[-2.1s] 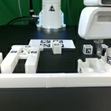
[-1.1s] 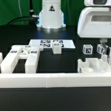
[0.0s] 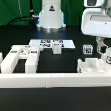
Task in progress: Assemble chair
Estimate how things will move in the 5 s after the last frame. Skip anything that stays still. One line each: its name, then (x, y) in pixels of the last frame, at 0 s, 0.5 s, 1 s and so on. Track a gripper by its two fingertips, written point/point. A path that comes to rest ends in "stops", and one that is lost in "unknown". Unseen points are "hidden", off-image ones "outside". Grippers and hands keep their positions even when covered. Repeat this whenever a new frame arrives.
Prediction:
white chair seat: (97, 67) (97, 67) (97, 67) (97, 67) (97, 67) (96, 67) (93, 67) (91, 66) stops
white tagged chair leg: (110, 59) (110, 59) (110, 59) (110, 59) (110, 59) (109, 59) (106, 59) (103, 59) stops
gripper: (106, 53)/outside (102, 54)/outside (103, 54)/outside (105, 55)/outside (110, 55)/outside (107, 54)/outside (98, 53)/(109, 55) (94, 44)/outside (85, 34)/(109, 35) (67, 35)/(89, 36) (63, 36)/(84, 37)

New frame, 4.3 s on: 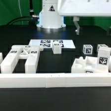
white tagged chair leg: (57, 48) (57, 48) (57, 48) (57, 48) (57, 48) (57, 48) (57, 48) (57, 48) (57, 48) (57, 48) (57, 41)
gripper: (79, 34)/(103, 34) (68, 35)/(90, 36) (56, 39)/(76, 40) (49, 40)/(68, 41) (45, 43)/(63, 43) (48, 44)/(65, 43) (48, 45)/(65, 45) (48, 46)/(65, 45) (48, 48)/(65, 48) (52, 48)/(62, 48) (54, 45)/(61, 44)

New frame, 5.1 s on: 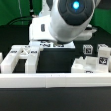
white tagged chair leg: (57, 40) (58, 43) (63, 42) (68, 42) (70, 44) (72, 44) (79, 47) (81, 48) (82, 49) (83, 50) (81, 51)
gripper: (54, 41)/(61, 41) (53, 43)/(61, 43) (60, 39)/(69, 39) (64, 37)/(73, 37) (64, 39)/(74, 39) (67, 34)/(78, 34) (73, 36)/(83, 36) (78, 41)/(88, 41) (79, 42)/(89, 42) (77, 40)/(88, 41) (76, 41)/(86, 41)

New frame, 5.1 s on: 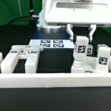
white tagged chair leg: (103, 59) (103, 59) (103, 58) (103, 58) (103, 58) (103, 58) (103, 58) (103, 58) (104, 58) (105, 57) (107, 56)
white tagged chair leg: (81, 51) (79, 56) (79, 55) (79, 55) (79, 55) (79, 55) (79, 55) (79, 55) (79, 55) (80, 56) (85, 56)
gripper: (76, 41)/(86, 41) (75, 47)/(84, 47) (71, 47)/(87, 47) (66, 39)/(89, 40) (67, 38)/(90, 39) (69, 42)/(91, 42) (70, 45)/(87, 45) (74, 46)/(83, 46) (75, 46)/(85, 47) (78, 46)/(86, 48) (84, 47)/(88, 49)

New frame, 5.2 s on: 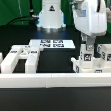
white chair seat: (93, 66) (92, 65) (92, 65) (92, 65) (92, 65) (93, 65) (96, 66) stops
white tagged chair leg: (108, 56) (107, 56) (107, 56) (107, 56) (107, 56) (108, 56) (110, 57) (109, 57) stops
gripper: (87, 47)/(89, 49) (84, 46)/(94, 50) (79, 46)/(97, 50) (74, 48)/(96, 50) (77, 50)/(90, 51) (82, 50)/(90, 52) (84, 50)/(89, 52) (85, 50)/(89, 52) (81, 49)/(95, 53) (76, 50)/(97, 52) (73, 51)/(97, 51)

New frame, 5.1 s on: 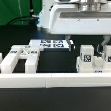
gripper: (74, 50)/(98, 51) (80, 50)/(93, 50) (82, 50)/(92, 50) (83, 50)/(92, 52) (84, 50)/(91, 52) (78, 49)/(98, 53) (76, 50)/(100, 52) (75, 51)/(98, 51) (77, 51)/(94, 51) (81, 51)/(90, 51) (82, 50)/(93, 51)

